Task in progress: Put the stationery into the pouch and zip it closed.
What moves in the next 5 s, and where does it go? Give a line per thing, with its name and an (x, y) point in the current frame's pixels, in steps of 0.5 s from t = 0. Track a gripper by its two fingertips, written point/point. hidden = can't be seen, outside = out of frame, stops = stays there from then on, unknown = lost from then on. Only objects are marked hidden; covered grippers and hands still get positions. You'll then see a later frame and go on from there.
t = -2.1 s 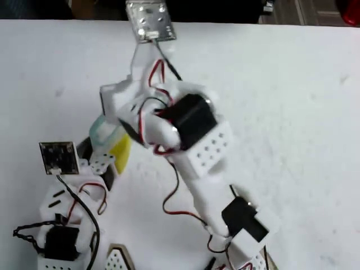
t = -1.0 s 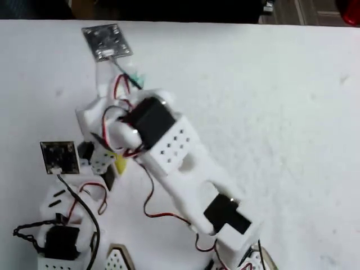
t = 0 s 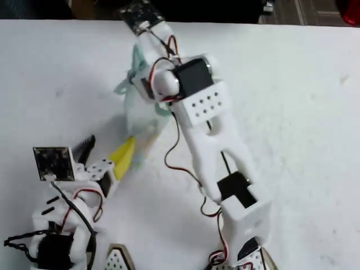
translucent pouch with teal zipper: (146, 113) (159, 127) (171, 141) (182, 152) (181, 149) (173, 144) (160, 125) (159, 124) (156, 122) (157, 129) (159, 130)
left gripper: (93, 136)/(134, 136) (109, 134)/(140, 147) (125, 133)/(147, 157) (140, 132)/(154, 166) (150, 137)/(161, 160) (156, 142)/(161, 148) (147, 133)/(155, 139) (147, 133)/(155, 139) (143, 131)/(151, 137) (144, 129)/(156, 138) (144, 133)/(155, 138)
right gripper: (138, 86)/(143, 82) (151, 103)/(156, 99) (163, 120)/(168, 116) (174, 134)/(179, 130) (172, 132)/(176, 127) (168, 126)/(167, 121) (200, 100)/(196, 69) (163, 119)/(168, 111) (154, 119)/(159, 114) (159, 116)/(165, 110) (159, 110)/(165, 105)

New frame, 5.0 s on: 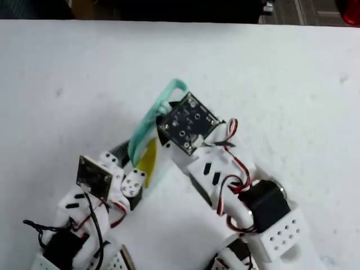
translucent pouch with teal zipper: (159, 130) (158, 130) (160, 129) (161, 127) (162, 127) (161, 127) (160, 127) (160, 127) (160, 127) (161, 127) (167, 120)
left gripper: (144, 133)/(155, 138) (140, 134)/(150, 137) (141, 133)/(150, 136) (143, 134)/(152, 136) (143, 134)/(152, 136) (141, 135)/(150, 137) (140, 136)/(149, 139) (140, 137)/(149, 139) (141, 138)/(150, 140) (141, 138)/(150, 141) (122, 134)/(139, 135)
right gripper: (159, 110)/(165, 105) (163, 94)/(169, 89) (176, 76)/(182, 72) (205, 64)/(210, 61) (214, 68)/(227, 62) (232, 97)/(274, 82) (205, 130)/(226, 123) (187, 134)/(201, 129) (176, 118)/(191, 111) (164, 102)/(181, 93) (170, 95)/(183, 88)

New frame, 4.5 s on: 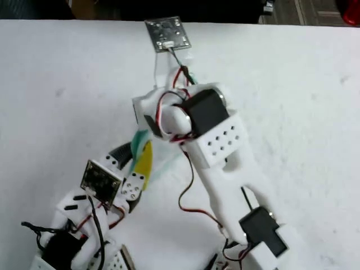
translucent pouch with teal zipper: (161, 127) (167, 120) (174, 113) (180, 106) (202, 120) (188, 128) (184, 137) stops
left gripper: (141, 138)/(150, 141) (122, 134)/(139, 135) (103, 131)/(128, 129) (84, 127)/(118, 124) (84, 125)/(117, 122) (87, 122)/(119, 119) (87, 122)/(118, 119) (87, 118)/(93, 118) (88, 118)/(92, 120) (73, 131)/(78, 133) (51, 132)/(56, 132)
right gripper: (164, 102)/(181, 93) (170, 95)/(183, 88) (175, 89)/(185, 83) (181, 82)/(187, 78) (233, 96)/(238, 94) (226, 116)/(231, 114) (220, 129)/(225, 126) (225, 127)/(234, 123) (233, 118)/(246, 113) (232, 123)/(244, 119) (243, 136)/(250, 134)

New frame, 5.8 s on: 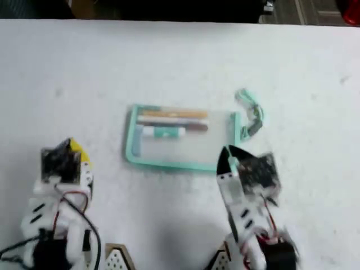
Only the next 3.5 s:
left gripper: (69, 138)/(73, 138) (97, 146)/(101, 147) (105, 157)/(109, 159) (105, 167)/(109, 168) stops
right gripper: (224, 146)/(229, 145) (215, 149)/(219, 149) (214, 166)/(218, 166) (213, 184)/(218, 183) (219, 188)/(223, 187) (227, 187)/(232, 186) (234, 186)/(238, 186) (241, 186)/(245, 186)

